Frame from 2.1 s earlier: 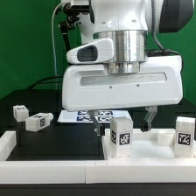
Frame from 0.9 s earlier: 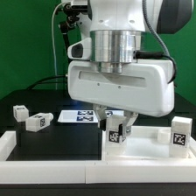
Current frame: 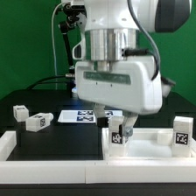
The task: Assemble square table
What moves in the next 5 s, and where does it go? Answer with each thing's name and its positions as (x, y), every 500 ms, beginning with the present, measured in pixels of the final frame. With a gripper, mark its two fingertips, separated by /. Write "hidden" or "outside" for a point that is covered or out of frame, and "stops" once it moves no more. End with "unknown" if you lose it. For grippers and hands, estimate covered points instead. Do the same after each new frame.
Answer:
white square tabletop: (149, 148) (149, 148) (149, 148) (149, 148) (149, 148) (149, 148) (149, 147) (149, 147) (148, 147) (135, 146) (126, 143)
white table leg: (119, 139) (119, 139) (119, 139) (119, 139) (119, 139) (119, 139) (120, 139) (121, 140) (121, 140) (113, 140) (119, 138)
white table leg: (183, 139) (183, 139) (183, 139) (183, 139) (183, 139) (183, 139) (183, 139) (183, 138) (183, 138) (171, 135) (164, 129)
gripper: (105, 125)/(123, 130) (113, 109)/(137, 114) (119, 108)/(141, 113) (133, 113)/(151, 119) (132, 113)/(147, 120) (134, 125)/(143, 135) (136, 131)/(144, 140) (138, 135)/(139, 136) (137, 135)/(138, 136) (119, 133)/(120, 134) (103, 133)/(105, 134)

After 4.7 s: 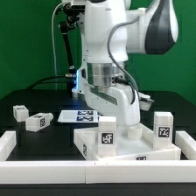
white square tabletop: (126, 145) (126, 142) (124, 138) (113, 135) (104, 133) (102, 133) (118, 134) (133, 137) (146, 140) (149, 144) (149, 143)
white table leg: (107, 139) (129, 136) (154, 128) (149, 121) (137, 116) (129, 113) (137, 114) hidden hidden hidden hidden
white table leg: (163, 133) (162, 126) (146, 115) (118, 110) (109, 108) hidden (90, 113) (101, 115) (111, 118) (114, 121) (114, 120)
gripper: (109, 133)/(110, 134) (100, 134)/(103, 134) (91, 135)/(94, 135) (80, 139)/(83, 138) (91, 140)/(92, 139) (89, 141)/(90, 140) (117, 141)/(116, 140) (126, 141)/(125, 140) (151, 152)/(150, 151) (153, 155)/(152, 154) (151, 154)/(150, 153)

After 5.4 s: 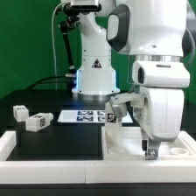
gripper: (151, 155)/(148, 152) (154, 159)/(146, 148) (142, 149)/(136, 139) (120, 120)/(122, 114) (73, 111)/(94, 108) (48, 103)/(80, 103) (27, 104)/(61, 106) (23, 107)/(52, 109) (16, 108)/(41, 109) (18, 107)/(42, 109) (15, 112)/(38, 115)

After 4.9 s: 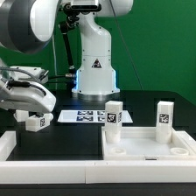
white table leg: (39, 122) (39, 122) (39, 122) (40, 122) (42, 104) (56, 92) (89, 65) (120, 75) (149, 85) (169, 95) (176, 99)
gripper: (15, 112)/(38, 115) (25, 118)/(47, 120) (31, 119)/(47, 121) (34, 120)/(44, 121) (39, 97)/(50, 97) (46, 94)/(59, 94) (82, 64)/(97, 65) (102, 69)/(118, 69) (138, 81)/(154, 80) (156, 94)/(172, 93) (168, 95)/(184, 95)

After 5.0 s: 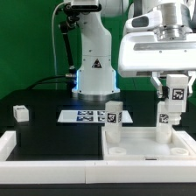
white table leg: (176, 99) (182, 112) (181, 125) (182, 126) (183, 128) (184, 129) (182, 131) (180, 133) stops
gripper: (168, 95)/(184, 95) (173, 108)/(190, 108) (172, 121)/(188, 121) (179, 123)/(194, 123) (173, 121)/(189, 122) (177, 125)/(192, 125) (175, 126)/(191, 126) (166, 125)/outside (166, 125)/outside (159, 111)/outside (164, 109)/outside

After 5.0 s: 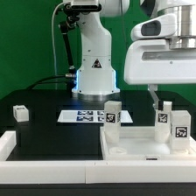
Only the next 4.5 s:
white square tabletop: (148, 145) (148, 145) (148, 145) (149, 146) (150, 147) stops
white table leg: (163, 122) (164, 122) (164, 122) (165, 122) (166, 123) stops
white table leg: (180, 133) (179, 133) (178, 133) (181, 133) (183, 135) (184, 137) stops
gripper: (164, 109)/outside (159, 119)/outside (169, 119)/(186, 119) (173, 118)/(189, 119) (179, 118)/(188, 120) (179, 120)/(185, 123) (181, 119)/outside (171, 123)/outside (170, 124)/outside (177, 124)/outside

